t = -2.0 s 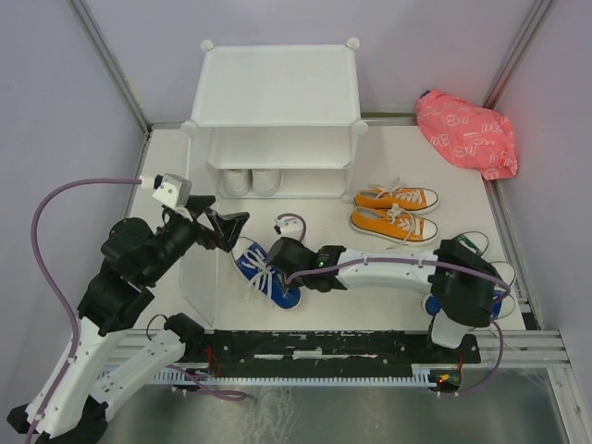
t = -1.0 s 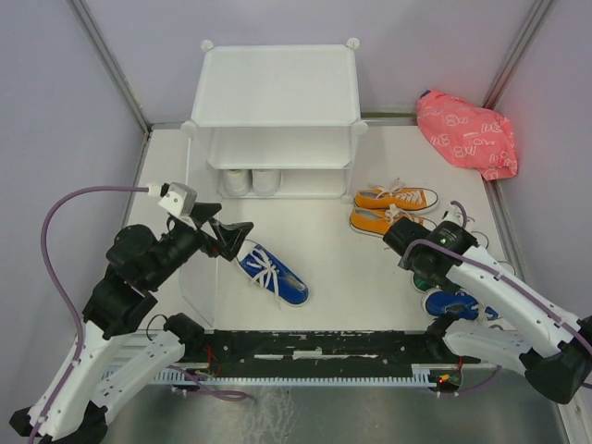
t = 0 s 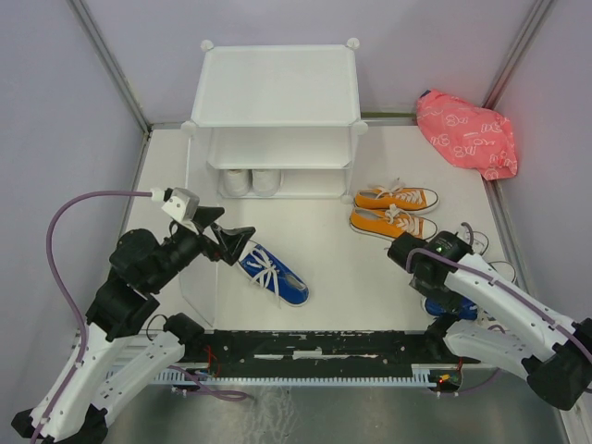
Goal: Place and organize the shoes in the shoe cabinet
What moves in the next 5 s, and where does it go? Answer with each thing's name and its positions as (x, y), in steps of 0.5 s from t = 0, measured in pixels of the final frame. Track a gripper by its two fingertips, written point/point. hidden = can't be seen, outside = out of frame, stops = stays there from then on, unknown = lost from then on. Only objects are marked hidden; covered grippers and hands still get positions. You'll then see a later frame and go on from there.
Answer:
blue sneaker: (468, 304) (396, 261) (337, 227) (337, 239) (334, 239) (316, 244) (298, 248) (290, 248) stops
robot's right gripper: (428, 293)/(447, 306) (420, 256)/(420, 256) (325, 256)/(325, 256) (321, 272)/(345, 260) (304, 266)/(320, 260) (326, 251)/(330, 250) (305, 254)/(305, 254) (288, 261)/(295, 253) (281, 268)/(302, 249) (285, 283)/(303, 263) (288, 280)/(303, 264)

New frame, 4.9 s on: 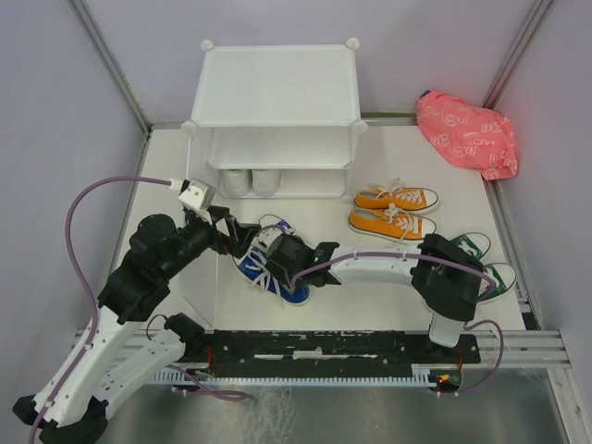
blue sneaker: (270, 272) (272, 270) (306, 228) (297, 206) (297, 179) (299, 171) (298, 166) stops
blue sneaker: (290, 248) (288, 248) (332, 219) (324, 199) (329, 175) (330, 167) (329, 163) stops
robot's right gripper: (288, 280)/(304, 264) (295, 271)/(295, 271) (326, 234)/(326, 234) (317, 218)/(317, 218) (313, 186)/(313, 186) (316, 177)/(316, 177) (300, 170)/(320, 170) (296, 180)/(318, 178) (320, 183)/(334, 183) (328, 174)/(328, 174) (333, 164)/(333, 164)

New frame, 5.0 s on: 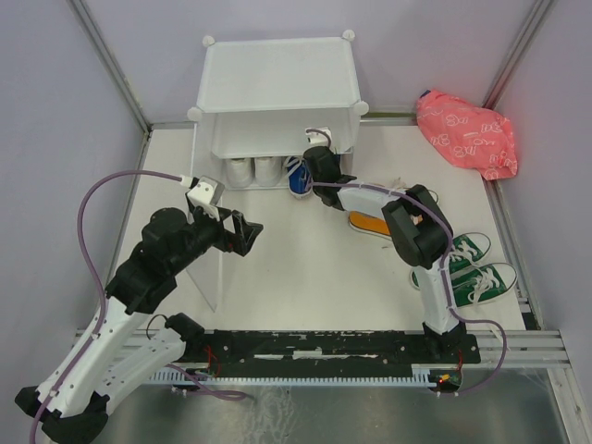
robot's right gripper: (332, 164)/(332, 164) (326, 174)/(348, 170) (295, 188)/(316, 182) (304, 181)/(304, 181) (301, 171)/(301, 171) (300, 178)/(319, 175) (305, 178)/(323, 176) (303, 174)/(320, 172) (312, 190)/(337, 188) (355, 205)/(383, 214) (371, 197)/(386, 218)

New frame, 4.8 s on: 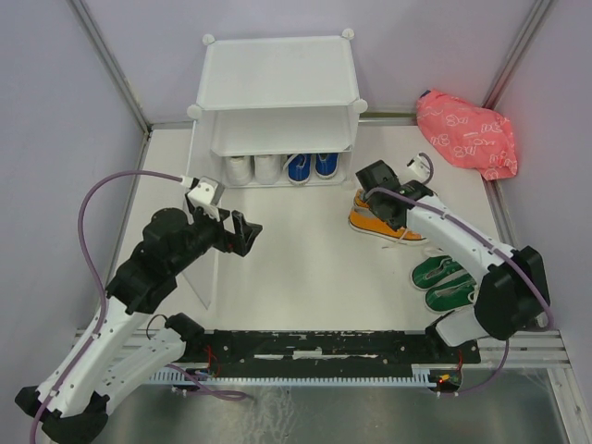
orange sneaker: (393, 225) (393, 225) (393, 223) (390, 215) (320, 230) (259, 255) (253, 261) (253, 259) (252, 233) (254, 186) (255, 145)
orange sneaker: (396, 199) (396, 199) (395, 197) (387, 189) (332, 215) (284, 244) (278, 248) (278, 248) (278, 222) (281, 181) (284, 144)
robot's left gripper: (230, 213)/(260, 226) (232, 211)/(261, 224) (233, 211)/(263, 225) (232, 212)/(262, 226) (230, 211)/(260, 225) (225, 210)/(256, 224) (212, 201)/(245, 214) (195, 186)/(231, 200) (191, 183)/(227, 197) stops
robot's right gripper: (371, 199)/(392, 217) (364, 194)/(372, 214) (363, 194)/(368, 214) (365, 208)/(365, 208) (312, 240)/(312, 240) (279, 273)/(292, 266) (273, 274)/(292, 265) (280, 267)/(280, 267) (279, 241)/(279, 241) (278, 173)/(278, 173) (276, 157)/(276, 157)

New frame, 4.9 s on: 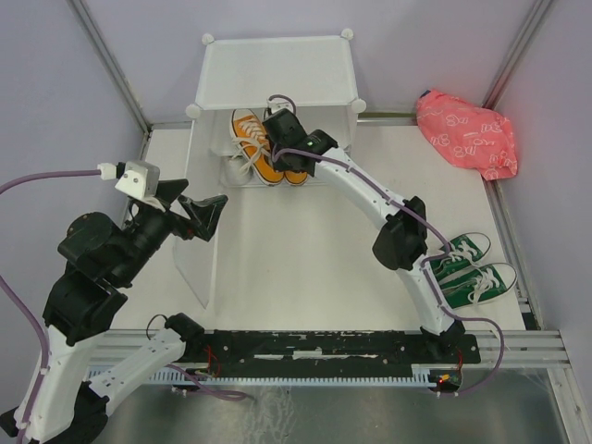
orange sneaker: (255, 146) (252, 136) (249, 131) (247, 130) (247, 130) (244, 127) (238, 123) stops
orange sneaker: (285, 146) (281, 136) (280, 131) (281, 131) (281, 131) (281, 131) (281, 131) (281, 131) (281, 131) (281, 131) (277, 128)
robot's left gripper: (190, 180)/(226, 195) (190, 182)/(226, 197) (189, 183)/(225, 198) (188, 186)/(224, 201) (189, 189)/(225, 203) (191, 191)/(227, 205) (193, 193)/(229, 207) (195, 195)/(231, 209) stops
robot's right gripper: (280, 162)/(280, 162) (265, 137)/(275, 137) (256, 127)/(277, 126) (239, 161)/(261, 153) (248, 158)/(265, 153) (245, 144)/(245, 144) (230, 142)/(230, 142) (223, 143)/(232, 141) (239, 148)/(263, 144) (272, 147)/(300, 143) (278, 145)/(296, 143)

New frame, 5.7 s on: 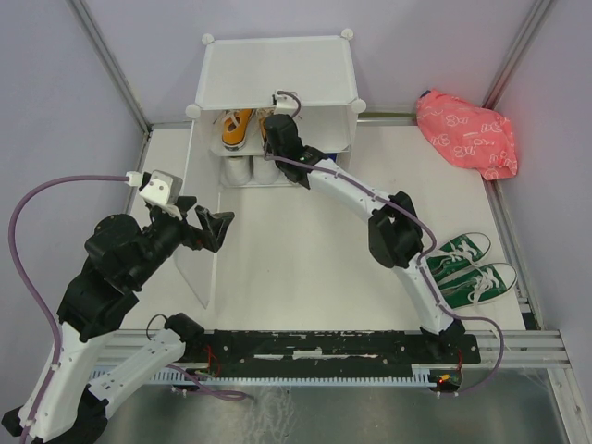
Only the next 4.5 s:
green sneaker: (450, 260) (450, 260) (450, 260) (450, 260) (450, 260) (450, 260) (450, 260) (450, 260) (403, 246) (346, 228)
green sneaker: (471, 287) (471, 287) (471, 287) (471, 287) (471, 287) (471, 287) (471, 287) (471, 286) (425, 264) (372, 238)
robot's left gripper: (197, 198)/(232, 212) (197, 198)/(232, 212) (197, 198)/(232, 212) (197, 198)/(232, 212) (198, 197)/(233, 211) (204, 192)/(238, 208) (206, 195)/(240, 211) (213, 196)/(246, 211) stops
robot's right gripper: (271, 132)/(271, 132) (259, 125)/(259, 125) (257, 127)/(257, 127) (252, 124)/(260, 122) (258, 160)/(285, 152) (398, 207)/(429, 219) (435, 263)/(461, 286) (434, 275)/(448, 289) (420, 275)/(420, 275) (325, 250)/(325, 250)

